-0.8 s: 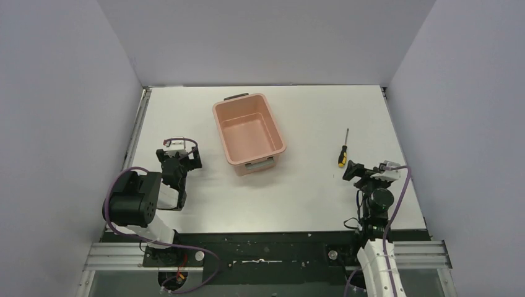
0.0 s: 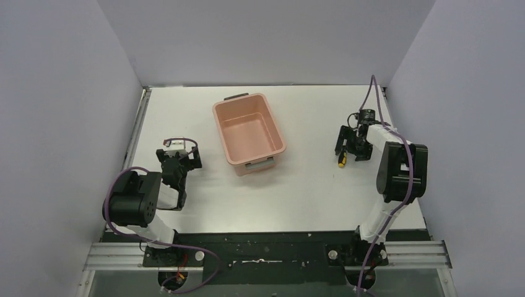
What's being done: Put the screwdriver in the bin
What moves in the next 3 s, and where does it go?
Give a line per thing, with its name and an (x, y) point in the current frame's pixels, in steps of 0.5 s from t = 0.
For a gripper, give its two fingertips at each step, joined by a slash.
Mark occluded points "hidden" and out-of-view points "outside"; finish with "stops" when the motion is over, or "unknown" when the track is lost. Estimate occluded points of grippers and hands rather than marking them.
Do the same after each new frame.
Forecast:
yellow and black screwdriver: (344, 150) (349, 132) (318, 121) (265, 122) hidden hidden (252, 142)
right gripper: (337, 153)/(359, 159) (345, 137)/(352, 137) (314, 128)/(322, 128) (263, 133)/(269, 131) (246, 145)/(253, 144) (244, 150)/(260, 146) (237, 142)/(263, 135)

